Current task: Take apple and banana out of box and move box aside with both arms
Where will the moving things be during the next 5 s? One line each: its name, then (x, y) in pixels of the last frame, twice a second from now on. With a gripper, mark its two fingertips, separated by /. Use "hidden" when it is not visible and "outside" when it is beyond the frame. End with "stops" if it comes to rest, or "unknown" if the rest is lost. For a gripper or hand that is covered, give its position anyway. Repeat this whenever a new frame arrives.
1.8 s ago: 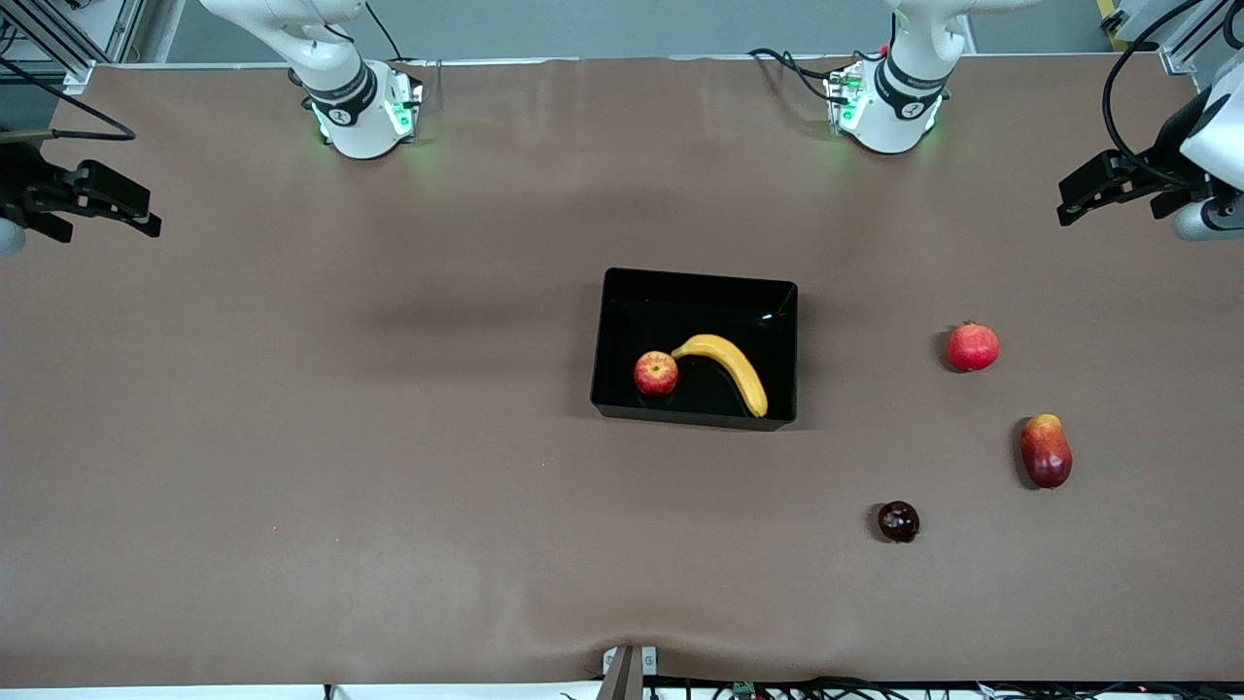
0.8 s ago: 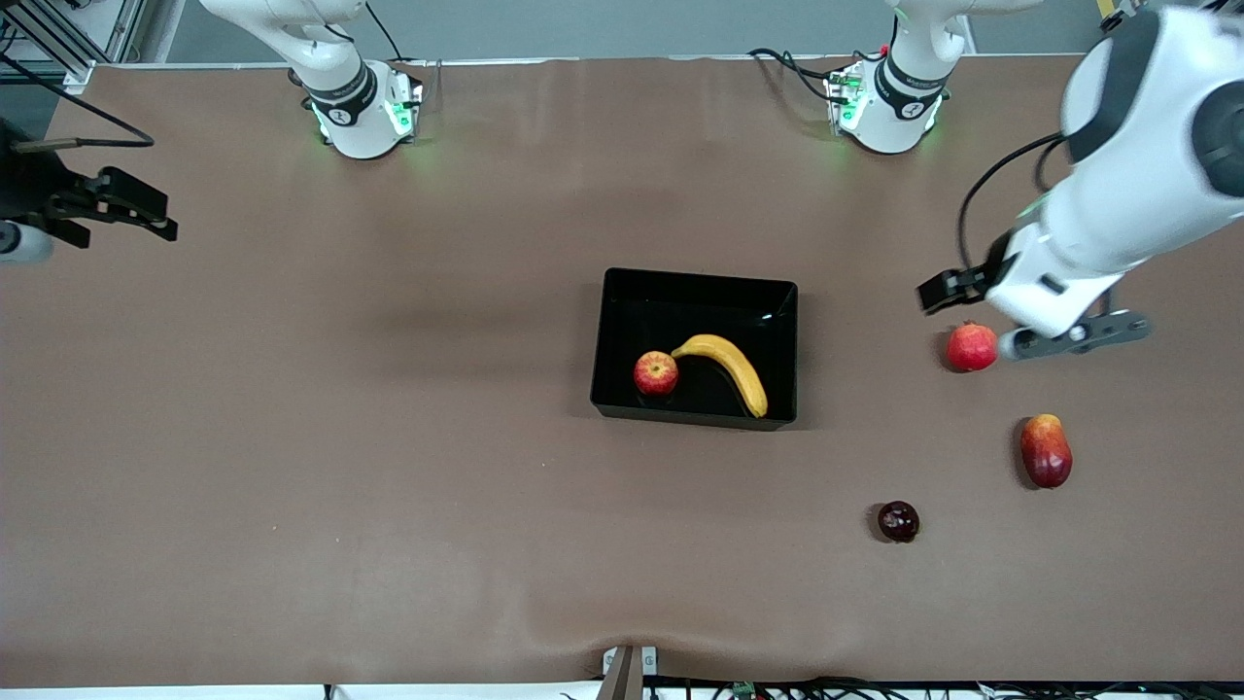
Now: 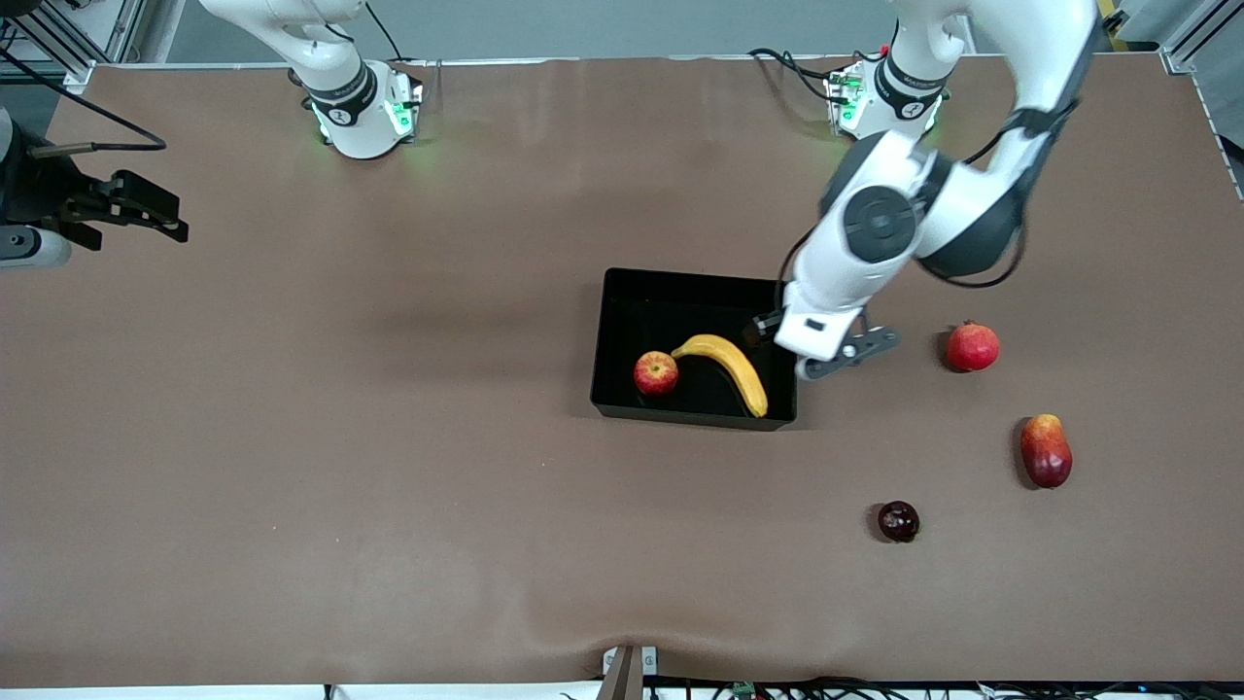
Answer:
yellow banana: (727, 369) (727, 369) (727, 369) (727, 369) (727, 369) (727, 369) (725, 369) (726, 369) (744, 373) (769, 380) (765, 373)
robot's left gripper: (761, 340)/(814, 318) (721, 350)/(767, 325) (715, 360)/(760, 334) (713, 366)/(756, 341) (709, 368)/(751, 344) (709, 369)/(743, 350) (715, 367)/(733, 357) (725, 369)/(744, 358) (735, 369)/(755, 357) (770, 380)/(792, 366) (761, 371)/(783, 358)
robot's right gripper: (104, 243)/(185, 235) (104, 243)/(184, 235) (105, 244)/(184, 237) (95, 246)/(174, 240) (101, 251)/(179, 245) (123, 257)/(201, 249) stops

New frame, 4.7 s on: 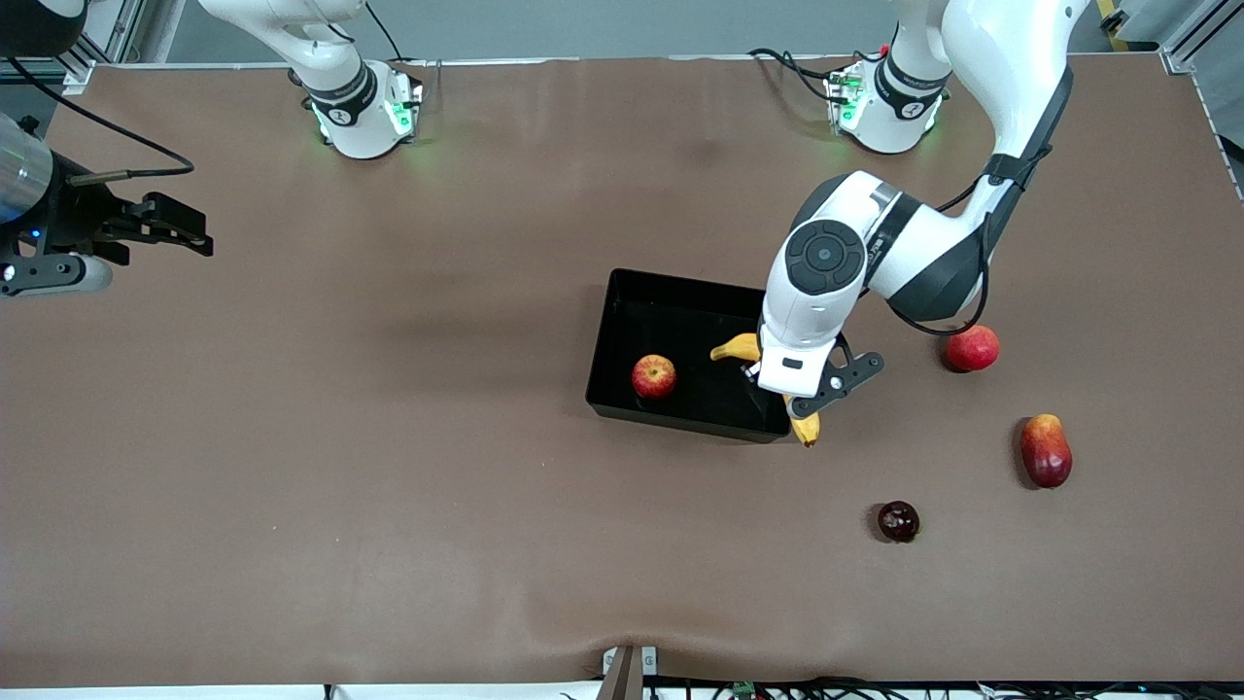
yellow banana: (776, 381) (756, 366) (817, 380) (891, 397) (960, 412) (999, 424) (1044, 414) (1053, 397) (1041, 379) (1023, 371) (1019, 371)
robot's left gripper: (770, 378)/(791, 365) (753, 362)/(774, 350) (778, 365)/(799, 352) (887, 392)/(911, 381) (958, 404)/(980, 393) (985, 422)/(1006, 412) (1038, 411)/(1061, 408) (1047, 396)/(1069, 405) (1035, 376)/(1055, 387) (1017, 370)/(1035, 380) (1021, 370)/(1062, 391)
robot's right gripper: (132, 257)/(209, 248) (132, 257)/(209, 248) (132, 257)/(210, 248) (134, 258)/(211, 249) (135, 260)/(212, 251) (152, 284)/(225, 275) (210, 325)/(277, 314) (340, 336)/(405, 324) (463, 334)/(525, 329) (453, 343)/(514, 344) (402, 378)/(460, 381)

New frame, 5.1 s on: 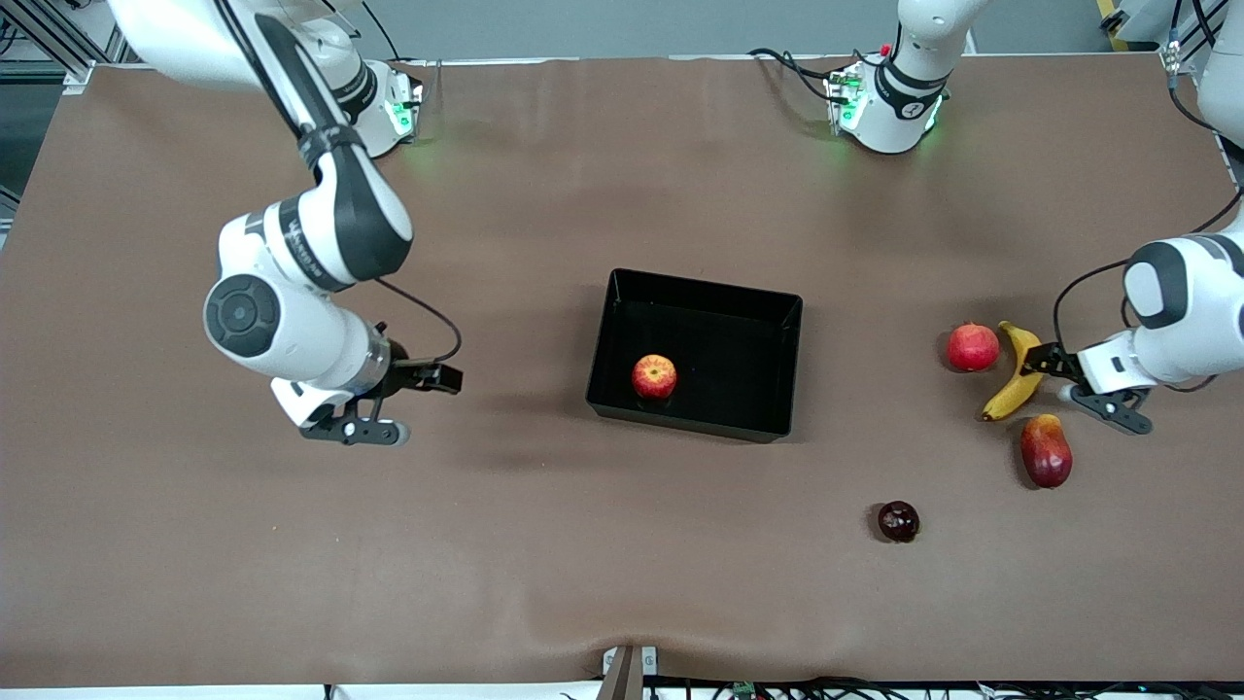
robot's left gripper: (1028, 373)/(1074, 396) (1074, 386)/(1133, 405) (981, 391)/(1041, 398) (833, 377)/(893, 376) (729, 379)/(786, 369) (662, 370)/(717, 361) (634, 372)/(686, 366) (628, 378)/(680, 376) stops

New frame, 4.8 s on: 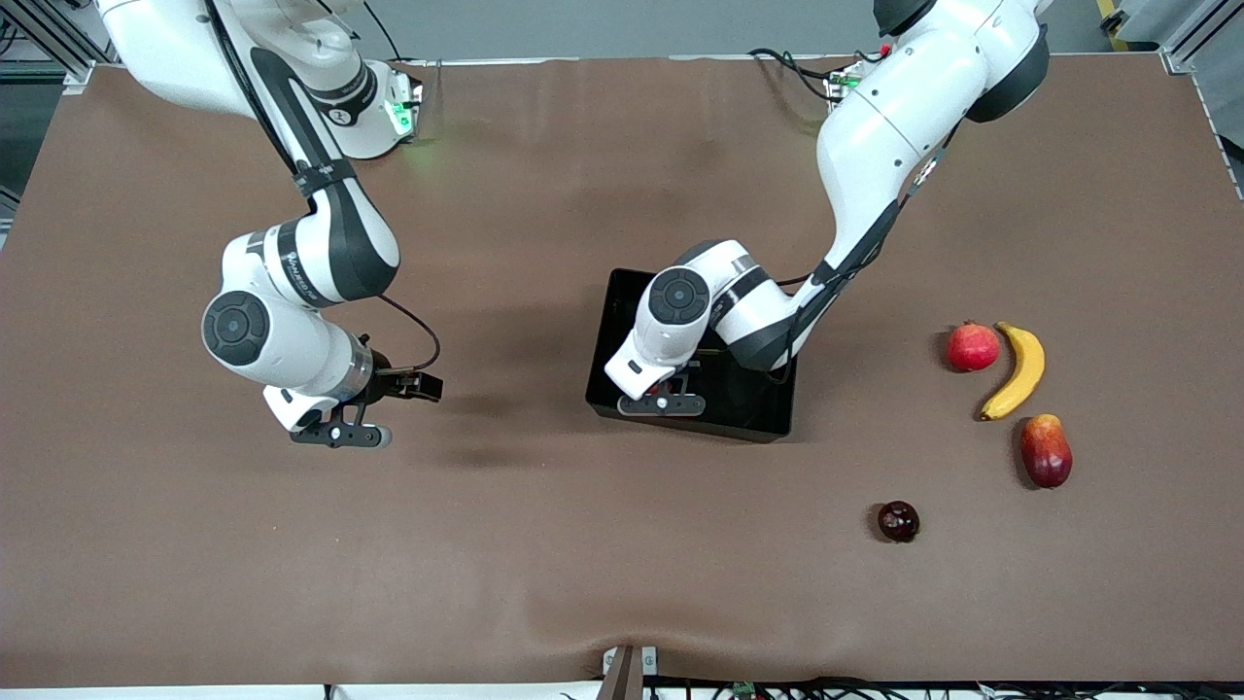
red-yellow apple: hidden hidden (789, 405) (948, 423) (968, 440) (965, 457) (980, 472) (975, 483) stops
black rectangular box: (696, 356) (696, 356) (696, 356) (696, 356) (696, 356) (698, 355) (694, 359) (642, 383) (533, 417) (403, 429) (291, 407)
robot's left gripper: (629, 382)/(671, 382) (654, 391)/(701, 388) (771, 413)/(822, 408) (921, 422)/(967, 420) (944, 445)/(986, 448) (945, 455)/(986, 462) (961, 475)/(1002, 485) (951, 479)/(996, 492) (965, 487)/(1018, 503) (1082, 443)/(1162, 458) (1130, 361)/(1216, 367)
robot's right gripper: (381, 393)/(434, 395) (381, 393)/(434, 395) (404, 389)/(459, 390) (524, 347)/(579, 347) (580, 341)/(632, 343) (600, 346)/(626, 348) (608, 350)/(610, 350) (543, 365)/(545, 365) (433, 399)/(435, 400) (298, 425)/(300, 425) (197, 399)/(199, 400)

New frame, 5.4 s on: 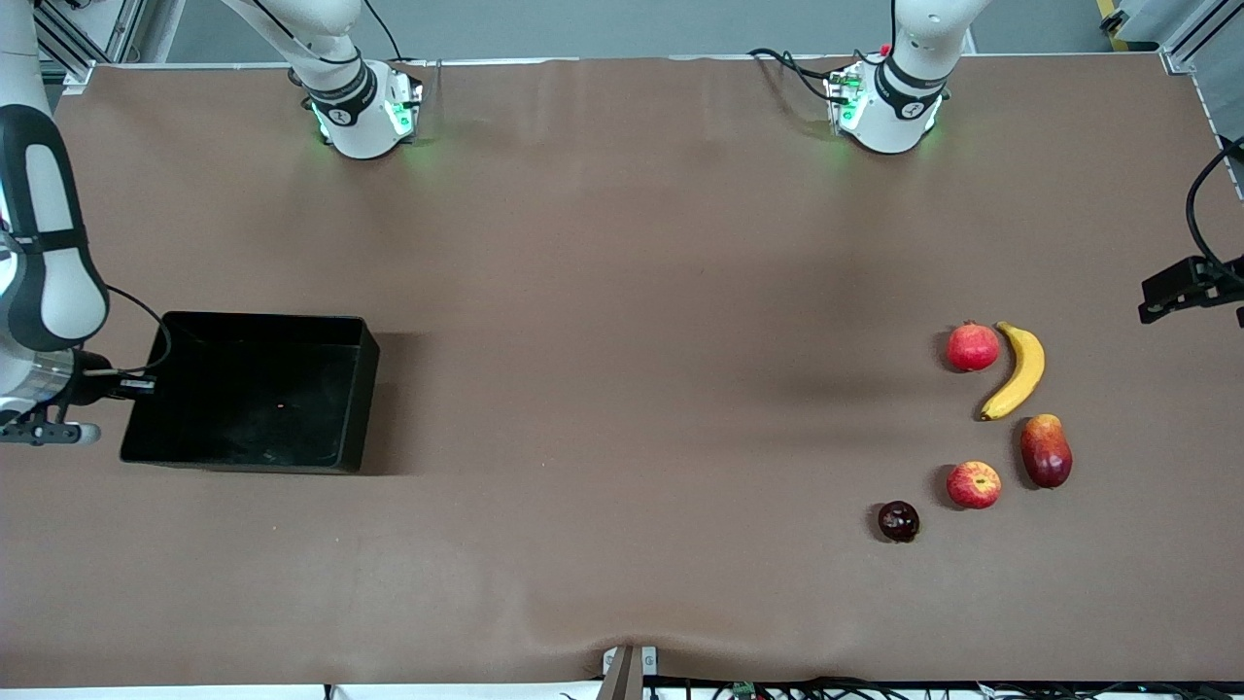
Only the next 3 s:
robot's left gripper: (1144, 318)/(1235, 320) (1112, 286)/(1197, 285) (1087, 267)/(1170, 261) (1087, 265)/(1169, 260) (1083, 254)/(1165, 248) (1077, 241)/(1161, 236) (1080, 235)/(1165, 230)
robot's right gripper: (162, 397)/(164, 397) (155, 404)/(157, 404) (161, 411)/(169, 411) (113, 423)/(156, 421) (55, 436)/(119, 428) (95, 383)/(165, 381) (101, 292)/(174, 295)

